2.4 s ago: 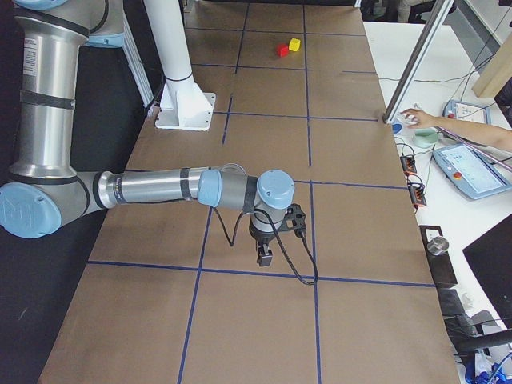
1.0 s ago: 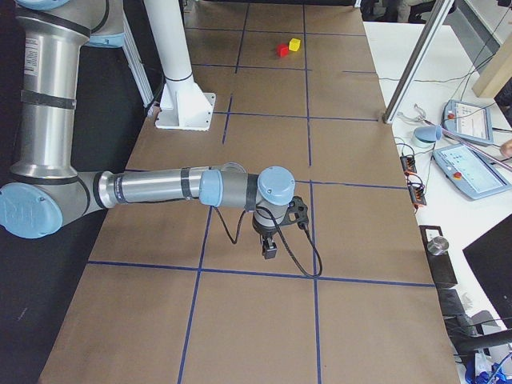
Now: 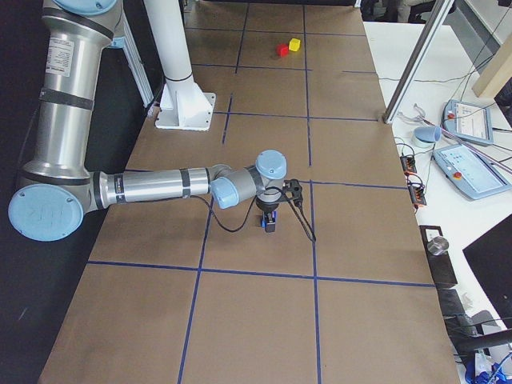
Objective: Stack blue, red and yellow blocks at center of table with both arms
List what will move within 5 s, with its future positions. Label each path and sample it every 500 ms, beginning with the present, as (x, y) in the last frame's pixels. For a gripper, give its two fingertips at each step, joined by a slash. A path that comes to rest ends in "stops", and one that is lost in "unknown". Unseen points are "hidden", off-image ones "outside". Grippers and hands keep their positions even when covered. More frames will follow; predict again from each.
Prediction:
blue block: (269, 220) (269, 220) (269, 220) (269, 220) (269, 220) (274, 186) (281, 136) (278, 117) (275, 108) (272, 111) (270, 112)
robot's right gripper: (264, 207)/(269, 229) (263, 204)/(266, 224) (265, 209)/(265, 229) (267, 209)/(268, 228) (268, 207)/(269, 219) (281, 151)/(280, 163) (279, 108)/(276, 117) (278, 101)/(275, 109) (273, 105)/(271, 113) stops

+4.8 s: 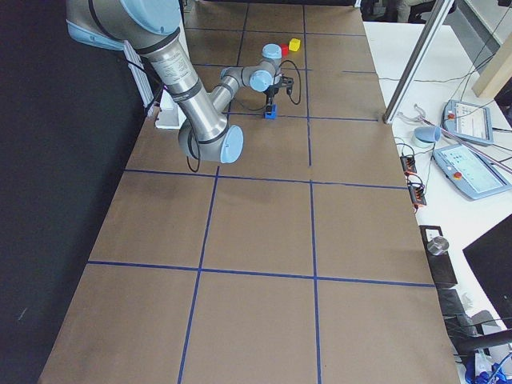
red block: (282, 50) (282, 50) (282, 50) (282, 50) (282, 50) (282, 50) (282, 50) (282, 50) (282, 56) (281, 69) (281, 80)
robot's left gripper: outside outside (283, 6)/(277, 9) (280, 24)/(281, 30) (279, 34)/(282, 41) (281, 37)/(287, 44) (278, 41)/(285, 48) (276, 45)/(282, 53) (281, 51)/(285, 55) (284, 66)/(286, 70) (274, 83)/(274, 88)
robot's right gripper: (270, 106)/(269, 114) (271, 98)/(270, 111) (273, 96)/(271, 112) (270, 106)/(268, 121) (267, 107)/(265, 122) (266, 107)/(264, 122) (266, 107)/(264, 122) (266, 106)/(265, 122) (267, 104)/(266, 119) (270, 109)/(268, 125) (274, 128)/(273, 145)

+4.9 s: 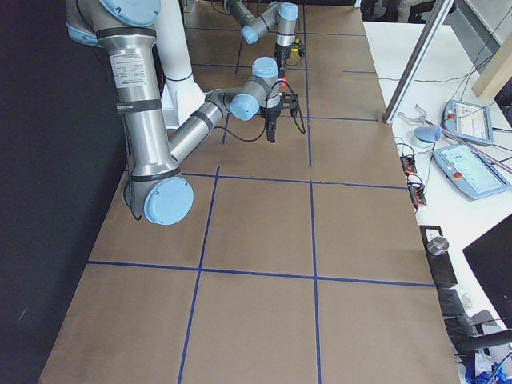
robot's left gripper: (276, 81)/(277, 85) (262, 97)/(262, 103) (266, 101)/(265, 108) (268, 101)/(267, 108) (270, 101)/(269, 108) (271, 100)/(270, 107) (270, 101)/(270, 108) (270, 100)/(269, 108) (270, 98)/(269, 108) (280, 82)/(279, 92) (296, 55)/(294, 64)
robot's right gripper: (274, 126)/(273, 143) (274, 139)/(273, 156) stops

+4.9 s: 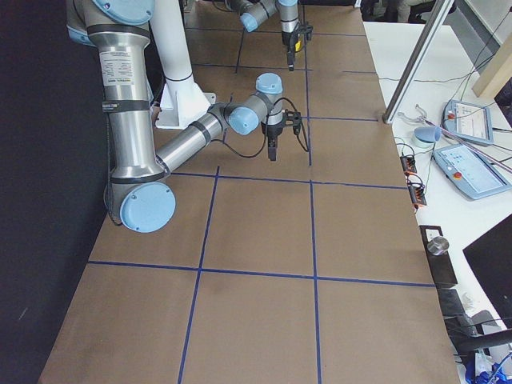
yellow block: (294, 45) (294, 45) (294, 45) (294, 45) (294, 45) (294, 45) (294, 46) (290, 54) (287, 61) (286, 65) hidden
robot's left gripper: (294, 59)/(292, 67) (307, 36)/(301, 45) (305, 36)/(299, 43) (298, 36)/(293, 43) (294, 37)/(291, 44) (295, 38)/(291, 45) (296, 41)/(292, 46) (297, 42)/(295, 46) (294, 51)/(293, 54) (279, 69)/(280, 74) (266, 81)/(267, 87)

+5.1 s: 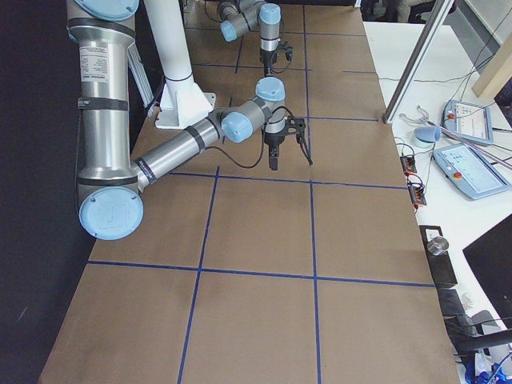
robot's left gripper: (266, 83)/(267, 89) (270, 87)/(271, 94) (271, 89)/(272, 96) (272, 90)/(273, 97) (273, 90)/(274, 97) (273, 90)/(274, 98) (273, 84)/(275, 95) (272, 58)/(273, 67) (269, 33)/(265, 41) (274, 8)/(268, 15) outside
robot's right gripper: (276, 150)/(275, 169) (275, 150)/(274, 170) (275, 151)/(274, 170) (275, 152)/(274, 171) (276, 153)/(274, 171) (276, 153)/(275, 172) (276, 153)/(275, 172) (278, 157)/(277, 177) (270, 174)/(271, 196) (264, 209)/(268, 235) (249, 228)/(255, 256)

